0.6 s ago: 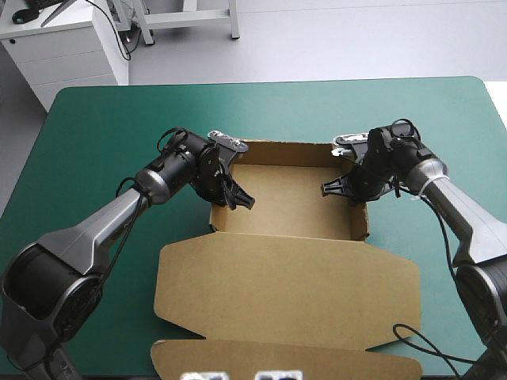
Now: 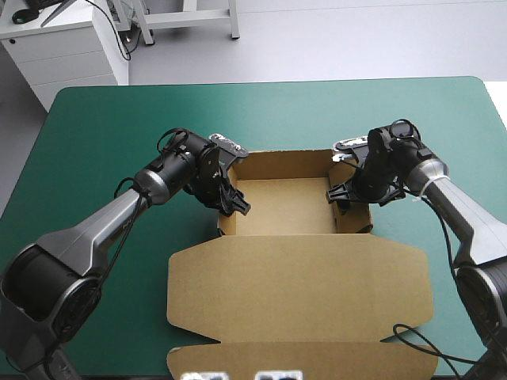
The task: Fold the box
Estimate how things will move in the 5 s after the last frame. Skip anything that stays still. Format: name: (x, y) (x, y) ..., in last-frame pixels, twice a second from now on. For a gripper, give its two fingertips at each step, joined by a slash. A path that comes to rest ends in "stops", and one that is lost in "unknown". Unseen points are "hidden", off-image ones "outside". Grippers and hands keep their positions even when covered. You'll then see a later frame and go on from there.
brown cardboard box with open lid: (299, 272) (299, 272) (299, 272) (299, 272) (299, 272) (353, 238) (387, 223) (403, 225) (418, 227) stops
left gripper: (212, 192)/(235, 202) (170, 183)/(196, 195) (128, 174)/(157, 189) (114, 225)/(135, 235) (109, 291)/(117, 295) (110, 292)/(117, 296) (110, 291)/(117, 295) (110, 291)/(117, 295) (110, 291)/(117, 295) (114, 287)/(121, 291) (115, 283)/(123, 287)
right gripper: (344, 201)/(364, 198) (347, 198)/(369, 194) (351, 195)/(374, 190) (349, 195)/(366, 191) (346, 195)/(355, 193) (410, 158)/(417, 158) outside outside outside (502, 150)/(505, 152) (449, 142)/(462, 143)

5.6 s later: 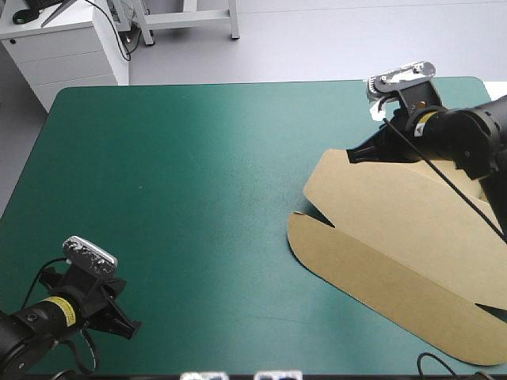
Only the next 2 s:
left gripper: (117, 279)/(124, 283) (122, 279)/(128, 283) (127, 283)/(133, 287) (134, 300)/(141, 304) (137, 302)/(144, 306)
right gripper: (394, 128)/(402, 126) (404, 214)/(411, 211) (414, 278)/(421, 275) (421, 291)/(428, 288) (415, 302)/(422, 299)

